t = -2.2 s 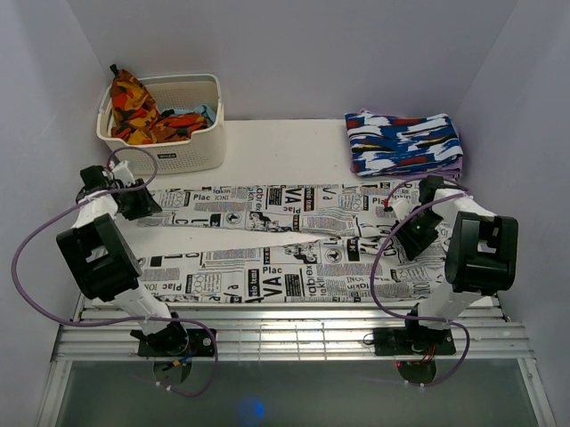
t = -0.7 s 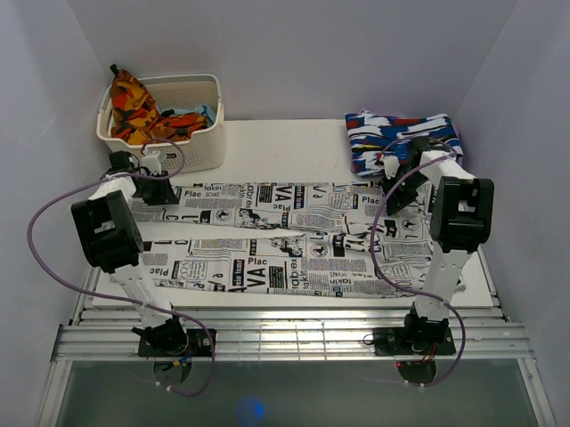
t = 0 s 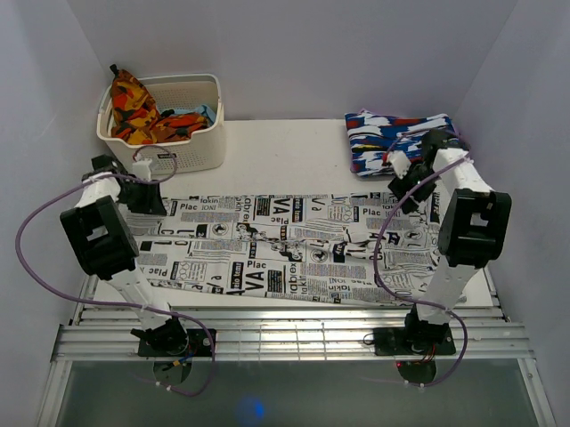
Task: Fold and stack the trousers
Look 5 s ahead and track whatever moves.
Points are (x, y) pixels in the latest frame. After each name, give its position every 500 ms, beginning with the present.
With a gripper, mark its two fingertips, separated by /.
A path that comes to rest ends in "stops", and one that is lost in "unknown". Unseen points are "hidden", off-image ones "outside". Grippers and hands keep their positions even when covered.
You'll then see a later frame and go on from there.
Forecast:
newspaper-print trousers: (298, 247) (298, 247) (298, 247) (299, 247) (300, 249) (300, 250) (300, 250) (300, 250) (301, 239) (301, 241) (308, 260)
robot's left gripper: (157, 211)/(167, 212) (144, 174)/(157, 179) (146, 179)/(154, 188) (150, 199)/(154, 205) (144, 207)/(151, 216) (146, 202)/(153, 211) (147, 207)/(153, 214) (149, 211)/(149, 211) (139, 195)/(139, 195) (126, 191)/(126, 191) (111, 245)/(111, 245)
robot's right gripper: (405, 213)/(415, 201) (423, 202)/(434, 188) (427, 205)/(427, 204) (431, 202)/(431, 202) (430, 199)/(430, 199) (430, 198)/(430, 198) (430, 198)/(430, 198) (430, 198)/(430, 198) (434, 177)/(435, 176) (458, 187)/(459, 186) (463, 245)/(463, 245)

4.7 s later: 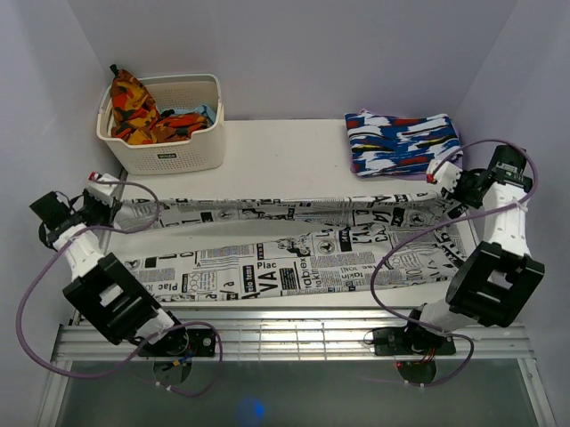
newspaper-print trousers: (300, 247) (312, 267) (312, 269) (312, 245) stops
robot's left gripper: (120, 202)/(120, 202) (124, 267)/(124, 267) (134, 286)/(134, 286) (129, 245)/(129, 245) (119, 239)/(125, 245) (145, 218)/(156, 237) (239, 241)/(242, 255) (246, 259)/(248, 271) (246, 254)/(248, 268) (248, 253)/(249, 264) (248, 257)/(248, 257)
robot's right gripper: (461, 195)/(462, 194) (459, 271)/(460, 270) (458, 283)/(458, 282) (448, 257)/(449, 256) (454, 249)/(454, 248) (455, 253)/(456, 252) (456, 251)/(456, 250) stops

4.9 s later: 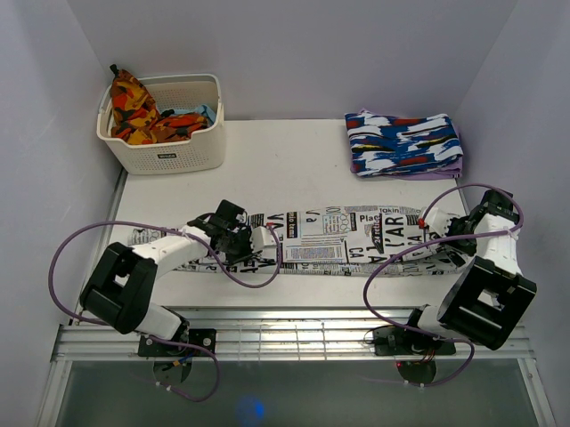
robot's left gripper: (248, 256)/(249, 259) (246, 256)/(246, 256) (241, 264)/(241, 264) (243, 268)/(243, 271) (243, 269)/(243, 269) (241, 262)/(241, 262) (234, 266)/(234, 267) (236, 265)/(237, 271) (238, 266)/(238, 272) (240, 269)/(240, 274) (241, 270)/(241, 270)
robot's right gripper: (456, 248)/(456, 247) (459, 237)/(460, 236) (463, 258)/(463, 257) (456, 263)/(456, 262) (458, 253)/(458, 252) (460, 242)/(460, 241) (463, 235)/(463, 234) stops

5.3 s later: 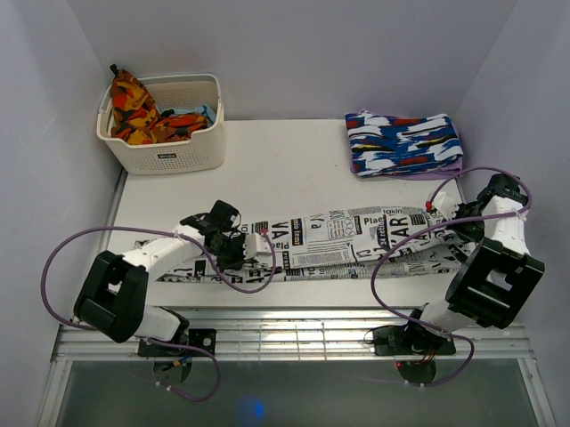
newspaper-print trousers: (313, 248) (315, 250) (313, 253) (314, 250) (315, 250) (318, 243) (321, 237) stops
robot's left gripper: (240, 268)/(240, 268) (234, 255)/(234, 255) (233, 277)/(233, 277) (236, 273)/(236, 273) (237, 270)/(237, 270) (236, 246)/(240, 257) (151, 194)/(174, 204) (139, 226)/(150, 223) (148, 239)/(159, 235) (155, 225)/(155, 225) (147, 208)/(147, 208)
robot's right gripper: (463, 237)/(463, 236) (469, 234)/(470, 233) (458, 263)/(459, 263) (466, 252)/(466, 252) (467, 275)/(467, 274) (472, 258)/(474, 251) (461, 234)/(469, 206) (399, 244)/(407, 229) (395, 259)/(404, 247) stops

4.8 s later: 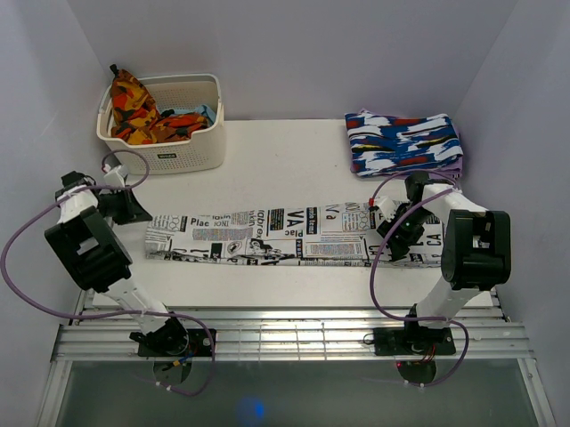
robot's left gripper: (152, 217)/(152, 217) (140, 212)/(154, 212) (142, 238)/(158, 236) (140, 245)/(153, 241) (149, 239)/(149, 239) (145, 240)/(145, 240) (150, 250)/(150, 250) (151, 251)/(151, 251) (151, 250)/(151, 250) (151, 250)/(151, 250) (146, 241)/(146, 241)
robot's right gripper: (395, 258)/(404, 247) (396, 257)/(405, 246) (396, 257)/(404, 247) (393, 259)/(400, 249) (394, 258)/(400, 249) (396, 257)/(400, 250) (362, 260)/(362, 252) (328, 258)/(328, 250) (323, 258)/(323, 250) (323, 254)/(323, 254) (327, 246)/(327, 246)

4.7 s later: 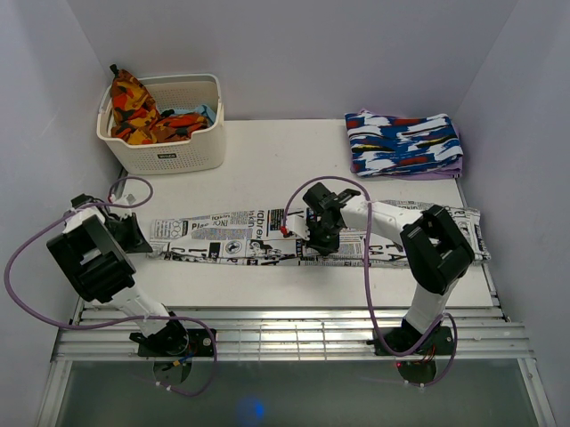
newspaper-print trousers: (320, 237) (320, 238) (320, 238) (320, 237) (311, 236) (292, 234) (290, 234) (288, 236) (287, 240) stops
robot's left gripper: (151, 249)/(151, 249) (146, 242)/(146, 242) (140, 250)/(152, 248) (144, 237)/(162, 233) (154, 235)/(154, 235) (122, 226)/(122, 226) (127, 227)/(127, 227) (122, 201)/(142, 199) (248, 175)/(259, 181) (260, 171)/(272, 174) (275, 179)/(282, 181)
robot's right gripper: (323, 254)/(323, 254) (330, 254)/(330, 254) (328, 265)/(328, 258) (338, 229)/(347, 209) (402, 254)/(415, 244) (394, 241)/(406, 232) (339, 235)/(343, 228) (357, 261)/(359, 256) (342, 179)/(348, 173) (349, 222)/(354, 217) (349, 221)/(349, 220)

